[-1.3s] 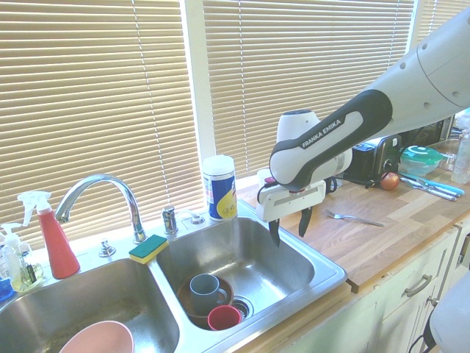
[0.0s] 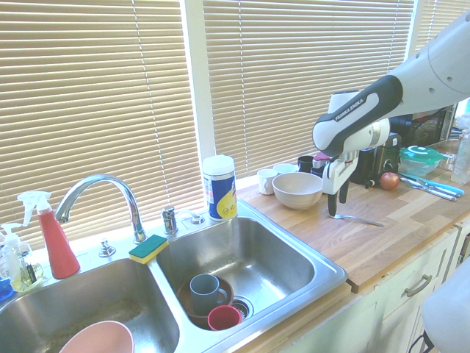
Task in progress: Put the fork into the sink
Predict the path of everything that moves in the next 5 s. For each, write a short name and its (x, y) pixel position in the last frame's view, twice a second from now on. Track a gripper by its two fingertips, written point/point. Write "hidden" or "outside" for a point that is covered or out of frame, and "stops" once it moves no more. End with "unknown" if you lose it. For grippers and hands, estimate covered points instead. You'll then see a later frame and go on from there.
silver fork: (354, 218) (354, 218) (354, 218) (354, 218) (354, 218) (354, 219) (356, 219) (356, 207) (341, 181) (290, 208) (249, 236)
robot gripper: (333, 216)/(343, 203) (340, 217)/(351, 205) (345, 220)/(355, 208) (346, 222)/(356, 211) (347, 223)/(354, 217) (349, 221)/(352, 219) (351, 220)/(354, 218) (352, 208)/(355, 206) (341, 184)/(344, 182) (289, 210)/(292, 209) (247, 236)/(250, 235)

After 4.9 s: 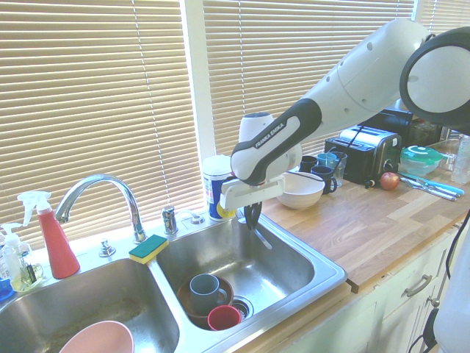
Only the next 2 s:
silver fork: (253, 229) (242, 255) (241, 277) (244, 287) (246, 297)
robot gripper: (250, 229)/(253, 228) (239, 254)/(242, 253) (238, 277)/(241, 276) (241, 287)/(244, 285) (244, 297)/(247, 295)

